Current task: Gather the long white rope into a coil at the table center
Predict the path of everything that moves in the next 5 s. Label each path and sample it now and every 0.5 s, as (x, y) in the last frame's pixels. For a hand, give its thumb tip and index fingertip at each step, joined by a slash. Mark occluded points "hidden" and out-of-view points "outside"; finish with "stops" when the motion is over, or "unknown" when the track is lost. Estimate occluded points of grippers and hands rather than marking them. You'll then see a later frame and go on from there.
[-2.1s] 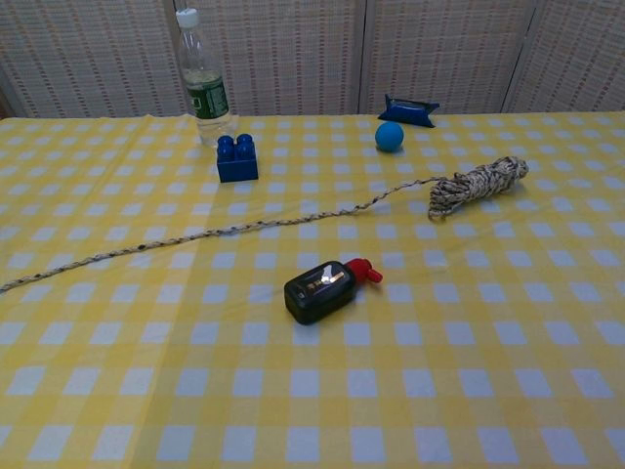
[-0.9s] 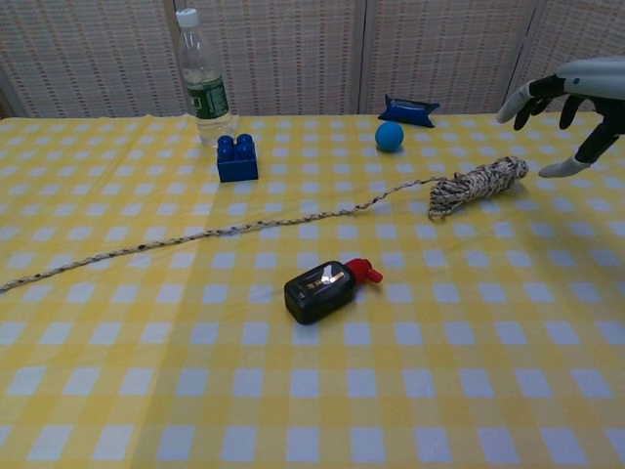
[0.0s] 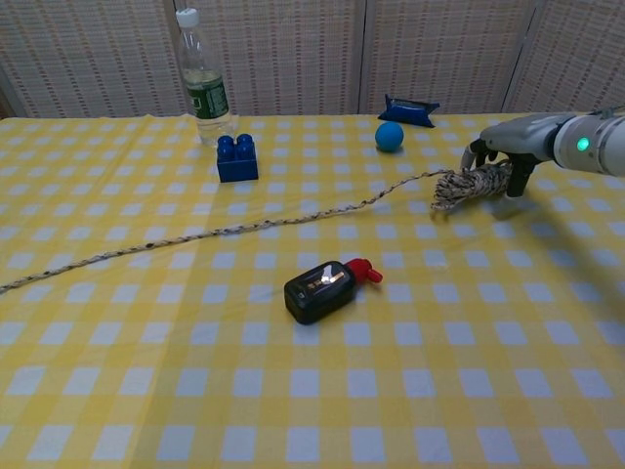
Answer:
white speckled rope: (462, 187) (490, 204) (491, 207) (481, 201) (466, 172) (463, 166) (465, 170) (469, 176) (475, 178) (478, 181) (479, 182)
left robot hand: outside outside outside outside outside (0, 235)/(7, 214) (27, 260)/(41, 240) (51, 273)/(64, 255) (64, 276)/(75, 262) (64, 274)/(71, 263) (66, 273)/(69, 264)
right robot hand: (496, 213)/(465, 169) (512, 210)/(489, 183) (514, 215)/(496, 190) (502, 210)/(488, 185) (484, 184)/(473, 156) (482, 179)/(472, 151) (483, 183)/(473, 155) (486, 188)/(477, 160) (492, 191)/(482, 164) (494, 194)/(485, 166) (496, 195)/(486, 167)

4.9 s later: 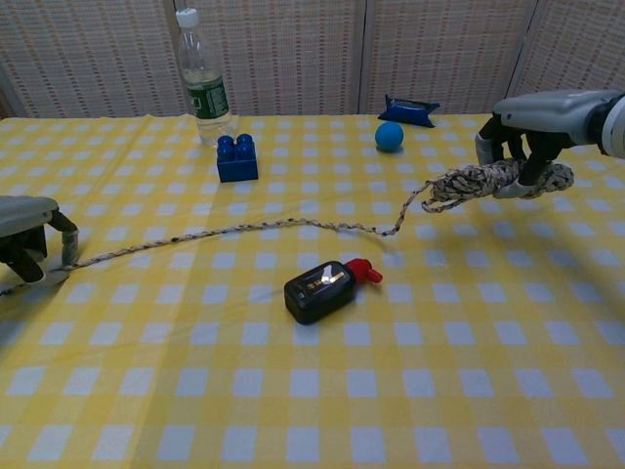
white speckled rope: (478, 182) (481, 184) (478, 182) (472, 171) (414, 154) (316, 112) (252, 100) (223, 108) (249, 56) (314, 12) (356, 3)
left robot hand: (65, 274)/(69, 264) (67, 273)/(69, 263) (64, 261)/(60, 251) (51, 217)/(45, 207) (61, 119)/(52, 107) outside outside (191, 0)/(183, 0) (165, 32)/(155, 21) (112, 91)/(104, 77) (75, 124)/(66, 109)
right robot hand: (495, 194)/(485, 167) (498, 196)/(488, 169) (495, 194)/(485, 167) (489, 185)/(481, 157) (437, 168)/(432, 138) (342, 128)/(342, 95) (271, 115)/(270, 80) (239, 124)/(237, 83) (250, 77)/(255, 34) (325, 12)/(330, 4) (365, 0)/(370, 0)

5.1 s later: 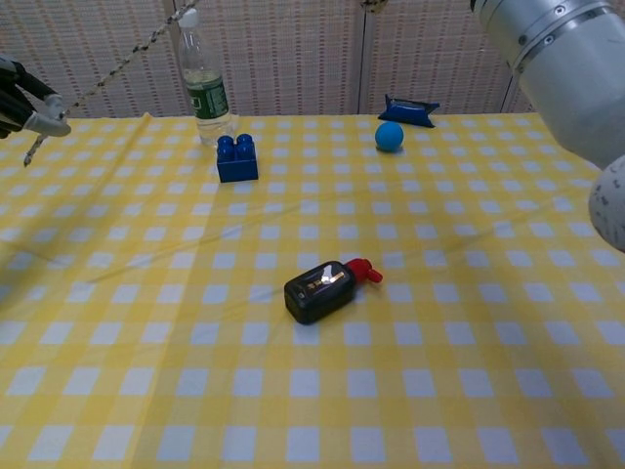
white speckled rope: (363, 2) (394, 1) (376, 6) (271, 25) (251, 37) (217, 53) (192, 65) (200, 60) (242, 16) (293, 6) (327, 3)
left robot hand: (68, 130)/(60, 114) (48, 144)/(39, 129) (29, 103)/(21, 89) (90, 2)/(81, 0) outside outside outside outside (103, 20)/(92, 4) (80, 66)/(67, 50) (63, 85)/(51, 70)
right robot hand: (371, 0)/(376, 0) (389, 0)/(393, 0) (359, 0)/(363, 0) (282, 47)/(286, 6) (257, 57)/(264, 15) (223, 71)/(228, 31) (194, 88)/(202, 41) (201, 88)/(210, 37) (221, 12)/(232, 0) (269, 2)/(278, 0) (294, 0)/(303, 0)

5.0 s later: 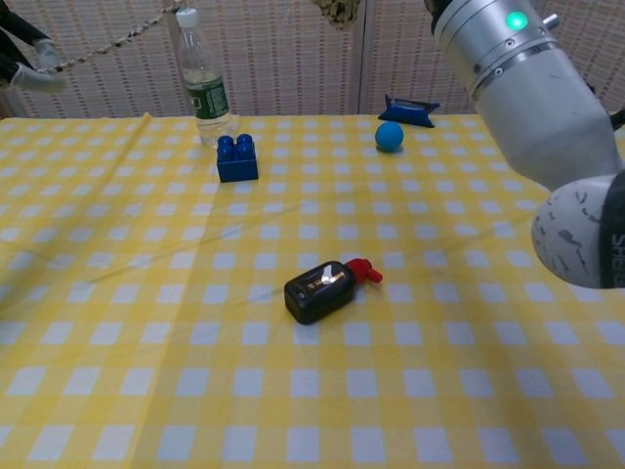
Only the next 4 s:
white speckled rope: (327, 3) (295, 6) (258, 13) (222, 37) (199, 55) (212, 36) (240, 21) (261, 16) (299, 16)
left robot hand: (63, 85)/(51, 70) (65, 11)/(56, 0) outside outside outside (135, 6)/(125, 3) (106, 43)/(95, 28) (78, 80)/(70, 63) (14, 55)/(12, 26)
right robot hand: (294, 0)/(303, 0) (282, 0)/(290, 0) (252, 24)/(260, 0) (225, 60)/(232, 17) (204, 82)/(212, 34) (219, 66)/(227, 19) (230, 40)/(240, 0) (248, 33)/(258, 0) (285, 29)/(293, 0)

